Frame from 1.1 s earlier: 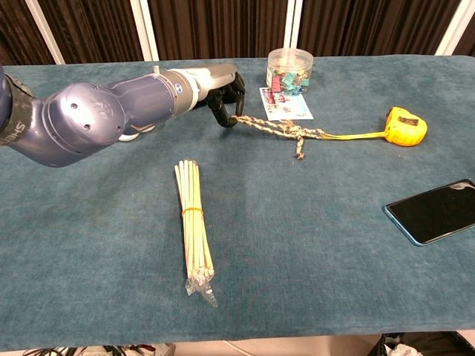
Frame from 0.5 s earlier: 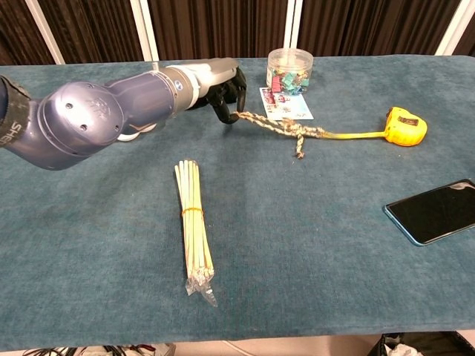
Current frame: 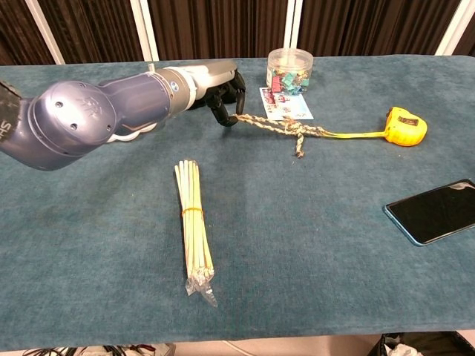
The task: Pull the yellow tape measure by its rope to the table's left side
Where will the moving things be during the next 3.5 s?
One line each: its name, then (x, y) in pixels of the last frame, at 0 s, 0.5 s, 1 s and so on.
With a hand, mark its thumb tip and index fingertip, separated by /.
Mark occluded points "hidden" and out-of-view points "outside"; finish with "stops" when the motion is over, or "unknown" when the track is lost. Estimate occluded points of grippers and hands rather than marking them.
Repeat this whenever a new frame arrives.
yellow tape measure: (405, 128) (405, 128) (347, 131) (229, 137) (129, 151) (99, 156) stops
knotted braided rope: (286, 128) (286, 125) (223, 100) (80, 95) (6, 133) hidden (18, 131) (39, 137)
black five-fingered robot hand: (235, 120)/(240, 113) (234, 117)/(240, 111) (165, 85)/(173, 76) (7, 72)/(19, 61) outside outside (1, 54)/(20, 39) (0, 43)/(28, 28)

